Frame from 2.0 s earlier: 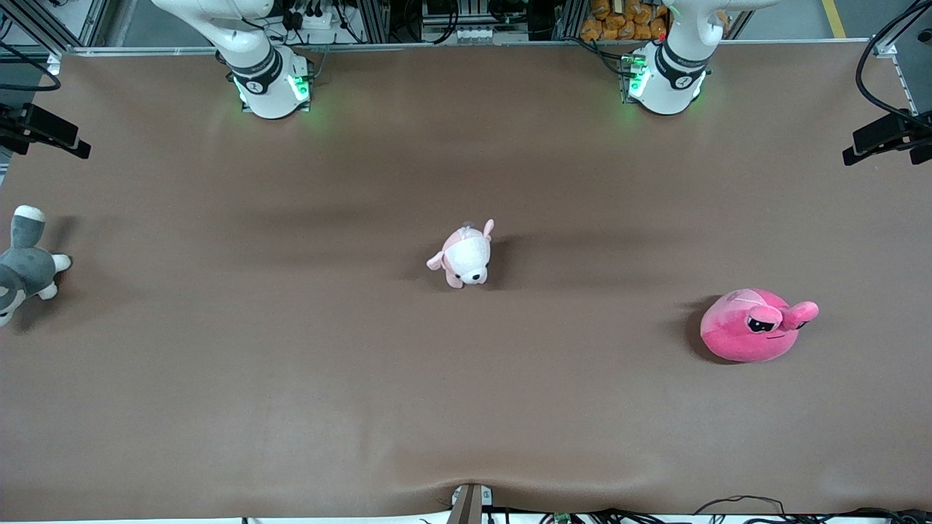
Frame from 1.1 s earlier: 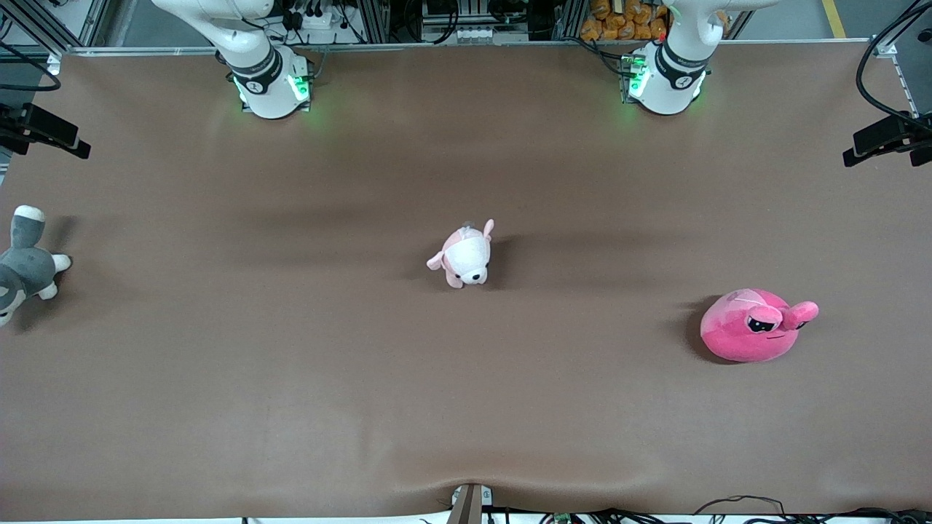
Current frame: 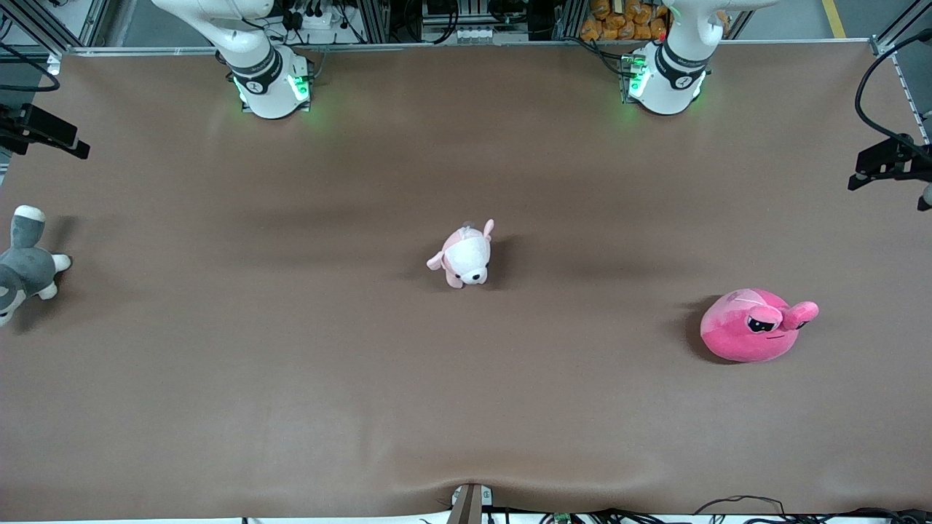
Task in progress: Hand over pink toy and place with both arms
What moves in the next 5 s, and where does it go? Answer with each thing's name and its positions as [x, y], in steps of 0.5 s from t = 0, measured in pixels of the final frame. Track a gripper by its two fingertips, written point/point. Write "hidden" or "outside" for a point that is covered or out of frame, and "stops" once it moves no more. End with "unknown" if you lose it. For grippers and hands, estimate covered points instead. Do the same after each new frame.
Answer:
robot's left gripper: [853, 189]/[920, 207] [853, 202]/[917, 231] [850, 217]/[911, 251] [858, 231]/[916, 268] [855, 247]/[909, 285] [850, 253]/[900, 293] [844, 259]/[892, 300] [834, 272]/[879, 312] [827, 278]/[871, 317] [822, 282]/[864, 321] [815, 288]/[856, 326]

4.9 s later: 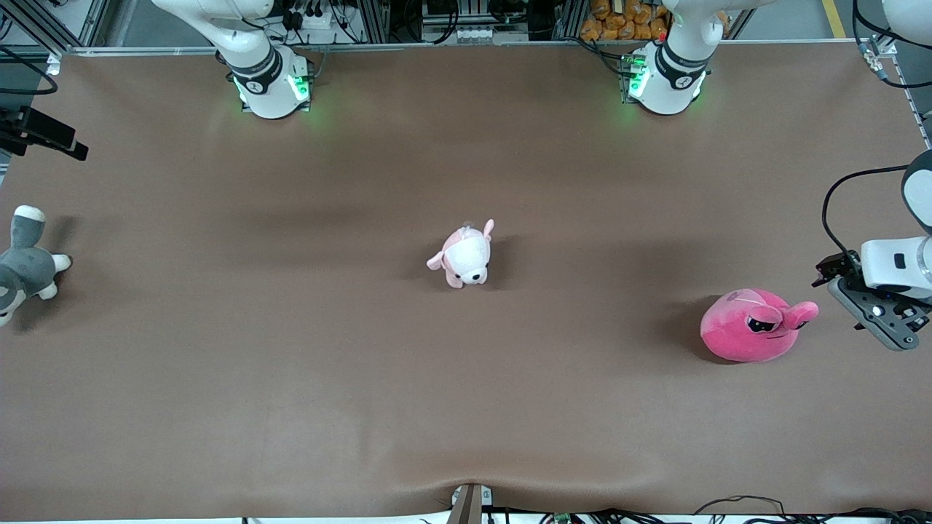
robot's left gripper: [817, 287]/[859, 326] [805, 292]/[845, 330] [799, 297]/[838, 334] [794, 297]/[832, 334] [790, 301]/[826, 336] [789, 309]/[812, 332] [795, 317]/[803, 325] [795, 319]/[799, 324] [793, 321]/[798, 325] [787, 319]/[791, 324] [777, 319]/[781, 324]

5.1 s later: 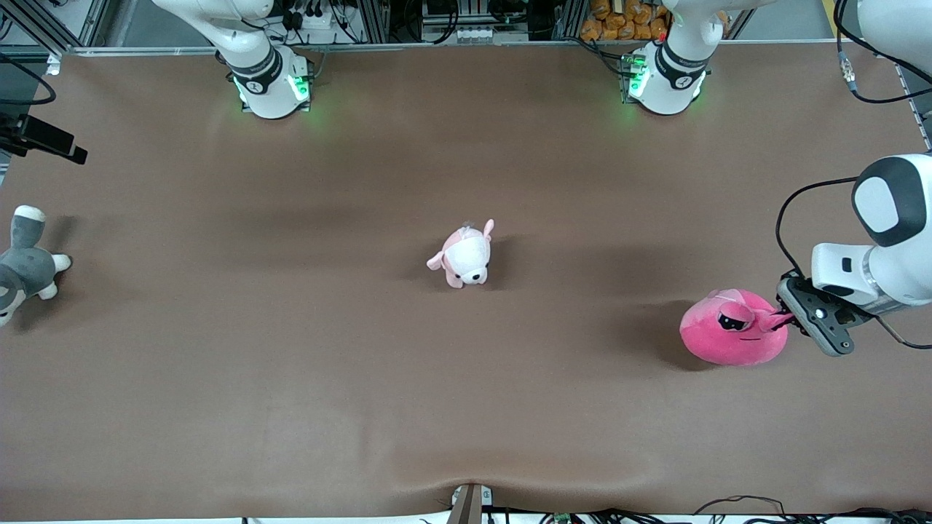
bright pink round plush toy: [734, 326] [720, 322] [706, 317] [690, 311] [674, 305] [654, 298] [622, 285] [603, 274] [584, 263] [556, 251] [524, 235]
robot's left gripper: [775, 319]/[778, 324] [759, 312]/[763, 317] [745, 308]/[749, 313] [725, 302]/[730, 307] [707, 296]/[711, 301] [689, 288]/[693, 293] [651, 271]/[656, 275] [634, 258]/[639, 262] [611, 247]/[616, 252] [577, 230]/[582, 234] [544, 210]/[549, 214]
robot's right gripper: [28, 151]/[83, 158] [31, 152]/[85, 159] [39, 151]/[92, 161] [66, 155]/[114, 171] [92, 157]/[130, 183] [117, 156]/[147, 189] [133, 155]/[159, 191] [147, 153]/[169, 190] [164, 155]/[187, 193] [195, 165]/[215, 207] [260, 194]/[277, 240]

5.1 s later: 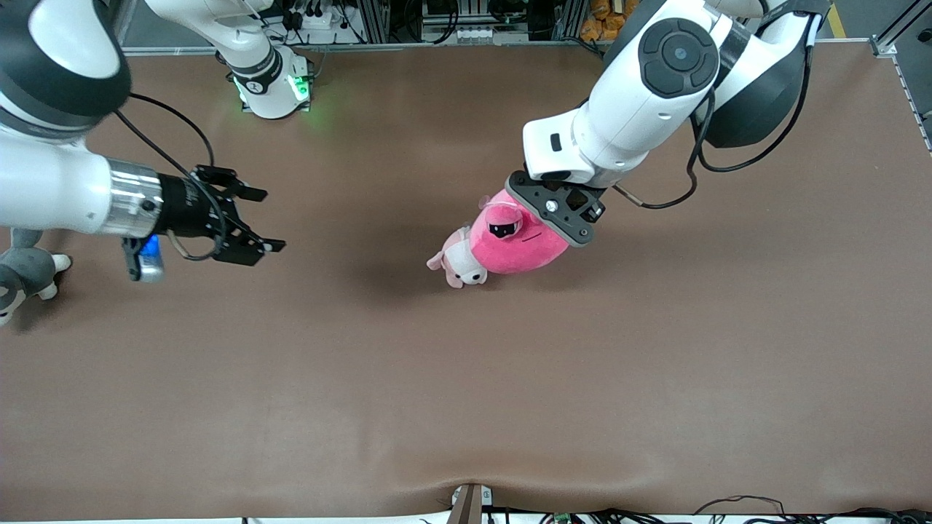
bright pink round plush toy: [520, 233] [511, 219] [495, 209] [449, 210] [431, 232] [418, 250] [413, 246] [412, 246] [410, 246] [405, 245] [390, 245]
robot's left gripper: [542, 208]/[547, 213] [522, 188]/[527, 192] [499, 175]/[504, 179] [460, 181]/[465, 186] [441, 200]/[446, 205] [427, 219]/[432, 223] [420, 216]/[425, 220] [417, 215]/[422, 220] [417, 215]/[422, 220] [417, 215]/[422, 220] [411, 211]/[424, 224]
robot's right gripper: [266, 198]/[284, 244] [335, 212]/[349, 261] [342, 215]/[356, 264] [358, 191]/[375, 241] [357, 166]/[378, 217] [368, 181]/[386, 231] [359, 203]/[373, 253] [367, 200]/[383, 249] [378, 199]/[392, 240] [382, 218]/[386, 230] [367, 228]/[369, 236]

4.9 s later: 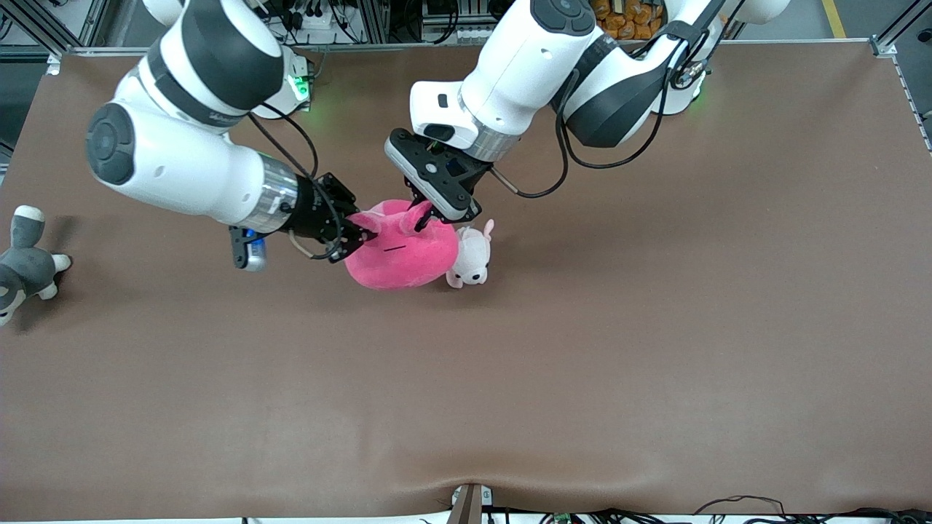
bright pink round plush toy: [400, 245] [333, 246] [279, 242] [237, 239] [221, 243] [218, 245] [210, 251] [206, 260] stops
robot's left gripper: [413, 214]/[422, 222] [401, 195]/[438, 232] [400, 192]/[442, 232] [432, 189]/[479, 226] [489, 200]/[541, 231] [525, 201]/[580, 223] [570, 210]/[628, 224] [647, 230]/[708, 234] [719, 235]/[782, 231] [773, 223]/[837, 214] [783, 217]/[846, 206]
robot's right gripper: [372, 226]/[374, 234] [305, 229]/[306, 238] [236, 218]/[239, 226] [197, 223]/[201, 231] [180, 234]/[183, 241] [181, 236]/[185, 242] [170, 245]/[174, 250] [168, 251]/[171, 257] [158, 245]/[172, 262] [144, 241]/[169, 273] [128, 237]/[154, 269]

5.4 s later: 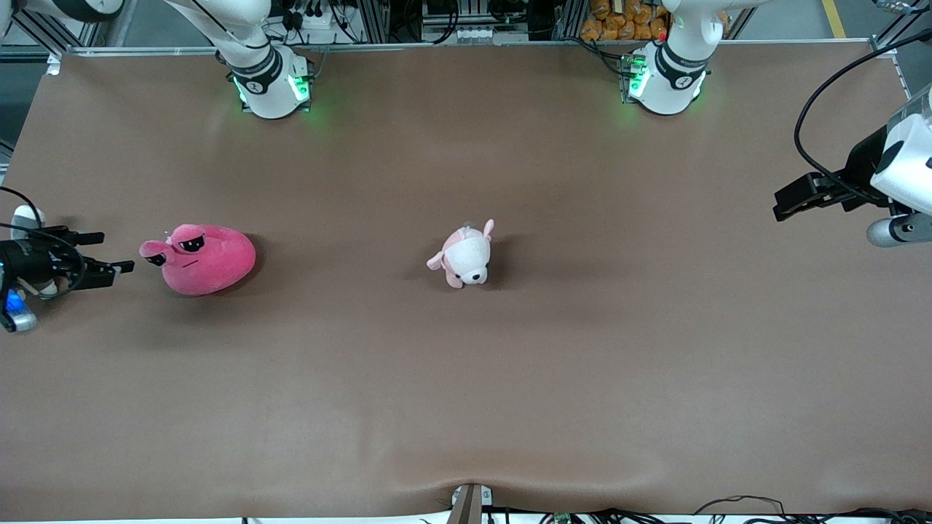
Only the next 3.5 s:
robot's left gripper: [782, 217]/[845, 207] [805, 217]/[869, 209] [812, 196]/[876, 188] [815, 176]/[878, 169] [830, 160]/[892, 154] [832, 160]/[894, 154] stops
robot's right gripper: [103, 238]/[131, 265] [114, 246]/[151, 262] [73, 209]/[125, 213] [31, 168]/[89, 171] [27, 152]/[85, 159] [23, 160]/[83, 164] stops

